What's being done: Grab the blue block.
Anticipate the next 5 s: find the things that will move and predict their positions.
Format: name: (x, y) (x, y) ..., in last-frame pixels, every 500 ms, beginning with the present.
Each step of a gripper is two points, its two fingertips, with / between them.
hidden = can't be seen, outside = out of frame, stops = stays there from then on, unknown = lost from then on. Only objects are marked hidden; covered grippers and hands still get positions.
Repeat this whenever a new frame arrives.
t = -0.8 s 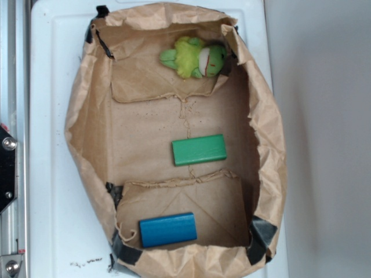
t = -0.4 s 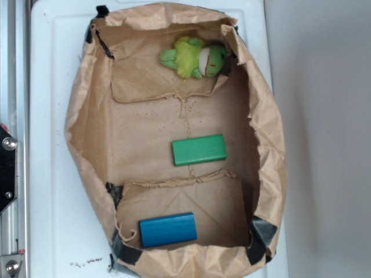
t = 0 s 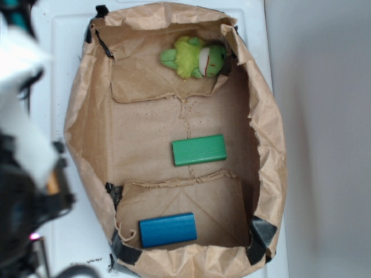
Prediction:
robot's right gripper: (44, 177)/(52, 272) (160, 164)/(172, 238) (175, 151)/(183, 213) (156, 175)/(163, 233) (146, 185)/(151, 245) (146, 186)/(151, 245) (171, 167)/(178, 222) (180, 157)/(190, 210) (162, 176)/(170, 229) (134, 210)/(136, 268) (128, 221)/outside

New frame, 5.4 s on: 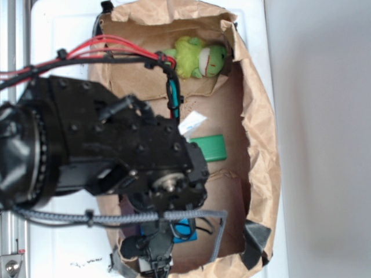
blue rectangular block: (168, 230) (168, 230) (170, 231) hidden hidden hidden hidden hidden hidden (170, 183) (175, 160)
robot's right gripper: (141, 225)/outside (147, 233)/outside (153, 238)/outside (163, 231)/outside (168, 224)/(177, 277) (168, 224)/(177, 277) (170, 234)/outside (173, 237)/(178, 277) (170, 214)/(176, 254) (183, 147)/(196, 185) (187, 146)/(197, 189)

